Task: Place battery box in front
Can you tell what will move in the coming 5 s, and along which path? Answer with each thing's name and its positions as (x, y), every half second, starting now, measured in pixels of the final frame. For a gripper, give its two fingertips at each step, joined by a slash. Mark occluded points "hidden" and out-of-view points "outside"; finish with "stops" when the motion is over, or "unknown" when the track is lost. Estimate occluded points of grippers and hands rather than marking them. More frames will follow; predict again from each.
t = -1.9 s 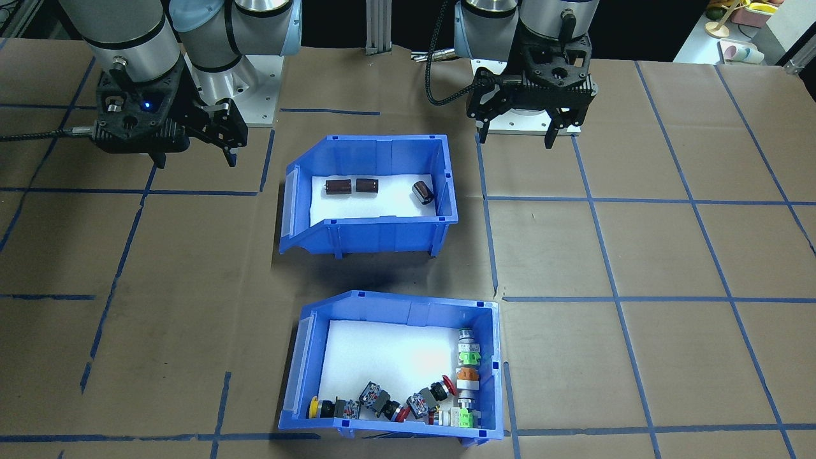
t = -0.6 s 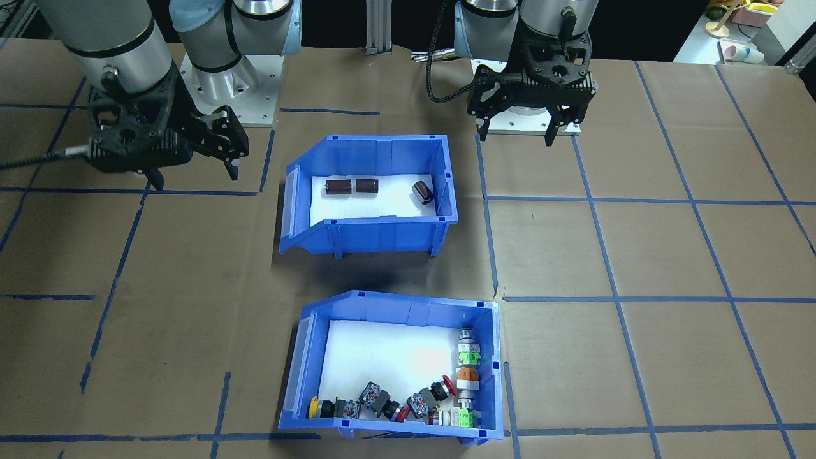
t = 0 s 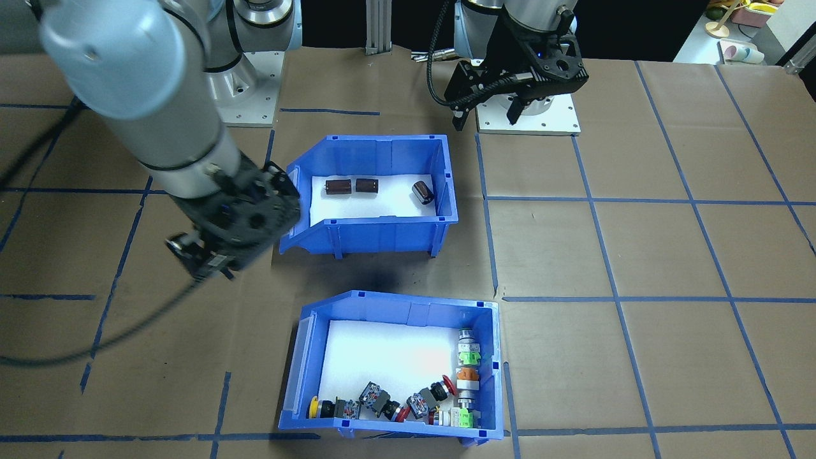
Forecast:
blue bin with dark batteries: (371, 195) (371, 195) (371, 195) (371, 195) (371, 195) (372, 195) (372, 195) (383, 202) (399, 225) (407, 285) (377, 347)
blue bin with colourful push buttons: (394, 365) (394, 365) (394, 365) (394, 365) (393, 369) (389, 380) (386, 391) (287, 406) (150, 405) (75, 347) (67, 276)
robot's left gripper: (510, 122)/(460, 128) (472, 106)/(451, 138) (423, 105)/(416, 141) (408, 115)/(405, 148) (400, 120)/(398, 153) (393, 132)/(391, 161) (385, 153)/(385, 154) (386, 152)/(386, 152) (421, 176)/(421, 176) (420, 232)/(420, 232) (389, 288)/(389, 288)
robot's right gripper: (281, 228)/(226, 271) (353, 258)/(325, 316) (413, 267)/(405, 324) (428, 269)/(427, 322) (425, 282)/(423, 328) (422, 307)/(422, 312) (416, 322)/(416, 322) (339, 357)/(339, 357) (171, 361)/(171, 361) (83, 284)/(83, 284) (77, 225)/(77, 225)

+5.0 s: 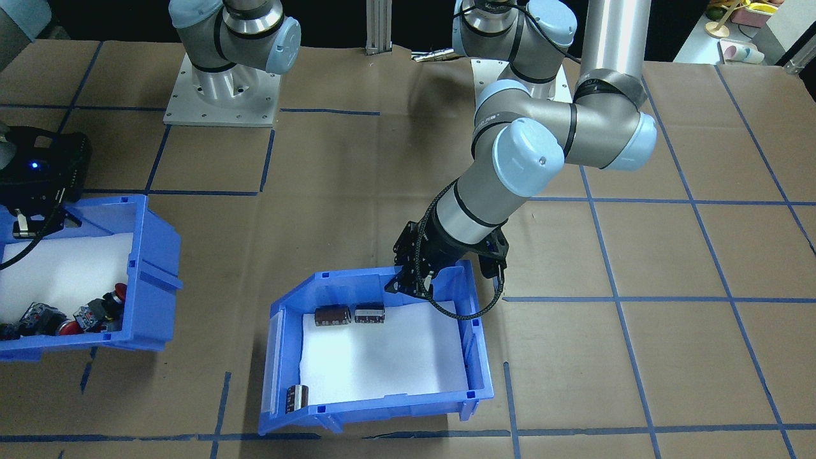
blue bin with dark batteries: (379, 347) (350, 351) (350, 355) (355, 358) stops
blue bin with colourful push buttons: (66, 277) (76, 261) (107, 235) (141, 208) (185, 190) (243, 182) (279, 188) (315, 193) (331, 196) stops
robot's left gripper: (390, 287)/(390, 287) (363, 280)/(363, 308) (399, 279)/(395, 326) (437, 245)/(430, 290) (525, 183)/(490, 215) (574, 149)/(512, 152) (577, 142)/(512, 137) stops
robot's right gripper: (76, 226)/(76, 226) (86, 209)/(86, 209) (93, 202)/(93, 203) (141, 163)/(141, 164) (194, 147)/(194, 148) (263, 140)/(263, 141) (333, 147)/(333, 148) (351, 140)/(349, 162) (353, 133)/(348, 166) (345, 117)/(338, 152) (292, 128)/(257, 164)

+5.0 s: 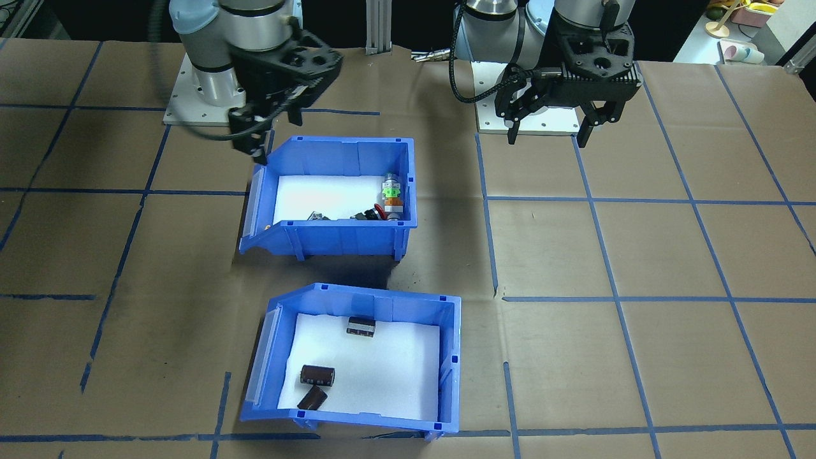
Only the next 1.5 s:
robot's right gripper: (295, 127)/(261, 163) (244, 150)/(177, 164) (232, 180)/(163, 181) (232, 187)/(167, 183)

